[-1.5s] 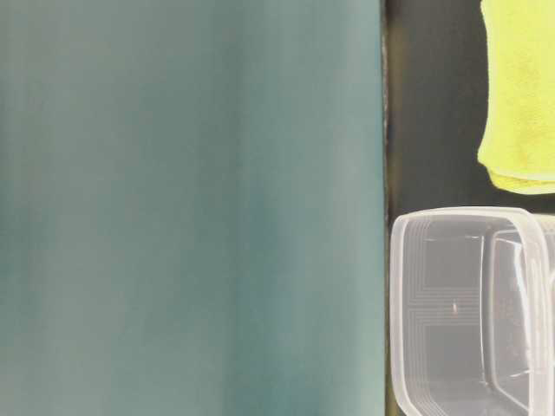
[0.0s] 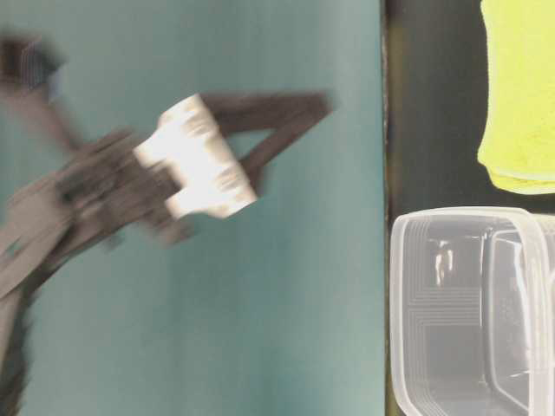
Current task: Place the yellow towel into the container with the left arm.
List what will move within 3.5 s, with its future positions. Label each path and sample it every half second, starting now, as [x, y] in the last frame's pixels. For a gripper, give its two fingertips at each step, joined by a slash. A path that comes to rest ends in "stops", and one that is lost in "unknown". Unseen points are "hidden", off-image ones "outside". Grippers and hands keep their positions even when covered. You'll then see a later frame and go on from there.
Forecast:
yellow towel: [523, 92] [523, 92] [524, 91] [510, 89] [449, 181] [387, 274] [422, 314] [492, 316]
black robot gripper: [332, 107]/[327, 98] [544, 68]/[539, 60] [553, 54]/[553, 49] [512, 68]/[504, 65] [439, 175]/[427, 171] [365, 284]/[351, 279] [372, 339]/[350, 322] [304, 348]/[287, 321]

